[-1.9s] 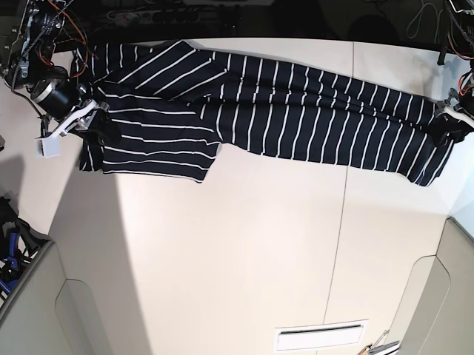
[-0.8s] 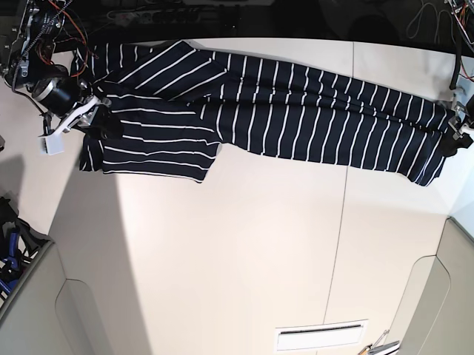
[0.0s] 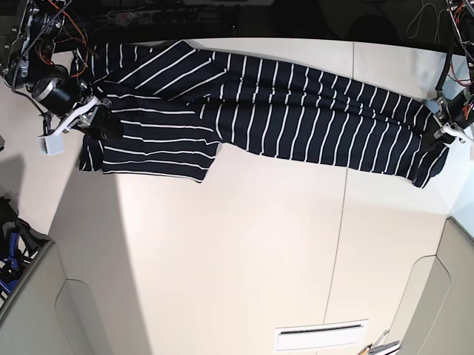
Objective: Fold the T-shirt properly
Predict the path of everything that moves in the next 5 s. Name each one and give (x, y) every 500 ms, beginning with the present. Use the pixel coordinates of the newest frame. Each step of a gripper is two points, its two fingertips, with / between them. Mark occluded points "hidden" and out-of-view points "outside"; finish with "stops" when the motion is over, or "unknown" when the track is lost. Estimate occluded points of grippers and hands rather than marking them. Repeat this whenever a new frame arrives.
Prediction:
navy striped T-shirt: (244, 112) (242, 116) (232, 118) (210, 110) (209, 109) (209, 109) (209, 109) (206, 111) (183, 122) (143, 149) (157, 156)
robot's left gripper: (414, 148)/(412, 148) (409, 177)/(407, 176) (358, 173)/(356, 171) (311, 144)/(294, 131) (283, 127)/(265, 109) (267, 129)/(249, 113) (262, 133)/(245, 117) (282, 153)/(262, 136) (354, 151)/(333, 140) (336, 118)/(319, 112) (279, 121)/(262, 112)
robot's right gripper: (111, 140)/(99, 139) (110, 140)/(99, 139) (108, 140)/(97, 140) (109, 141)/(92, 140) (84, 146)/(66, 143) (71, 137)/(51, 134) (120, 123)/(100, 122) (114, 117)/(111, 117) (75, 141)/(74, 141) (34, 192)/(32, 192) (80, 217)/(78, 217)

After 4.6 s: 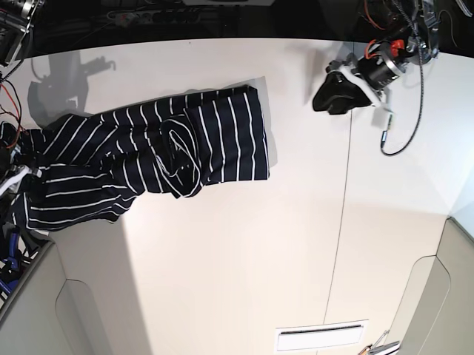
navy striped T-shirt: (136, 154) (162, 156) (189, 159) (211, 159) (213, 154) (213, 154) (214, 154) (221, 157) (242, 161) (242, 156) (243, 154)
robot's left gripper: (324, 116)/(307, 110) (269, 122)/(251, 112) (263, 128)/(246, 119) (267, 129)/(251, 122) (319, 149)/(317, 148) (235, 118)/(232, 116) (207, 104)/(205, 102) (233, 120)/(231, 118) (287, 154)/(285, 153) (291, 167)/(289, 166) (290, 171)/(288, 169)
robot's right gripper: (35, 199)/(33, 198) (102, 211)/(99, 211) (216, 181)/(214, 182) (280, 145)/(258, 164) (240, 225)/(218, 237) (147, 260)/(146, 260) (172, 228)/(172, 228) (179, 204)/(178, 204) (188, 176)/(188, 176) (180, 159)/(179, 159) (156, 191)/(155, 191)

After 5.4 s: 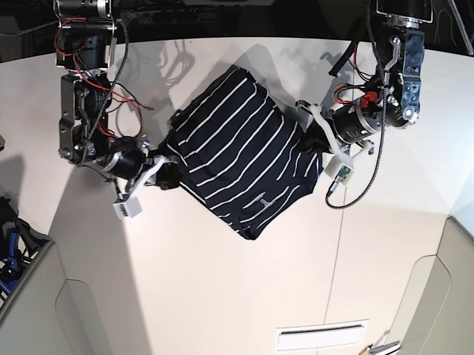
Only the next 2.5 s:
navy striped T-shirt: (244, 152) (247, 152) (251, 151) stops
robot's left gripper: (290, 150)/(288, 149) (294, 172)/(291, 171) (300, 184)/(298, 183) (343, 133)/(341, 131) (340, 3)/(337, 1) outside
robot's right gripper: (168, 187)/(168, 187) (202, 152)/(202, 153) (198, 136)/(198, 136) (147, 102)/(146, 102) (123, 9)/(123, 10) outside

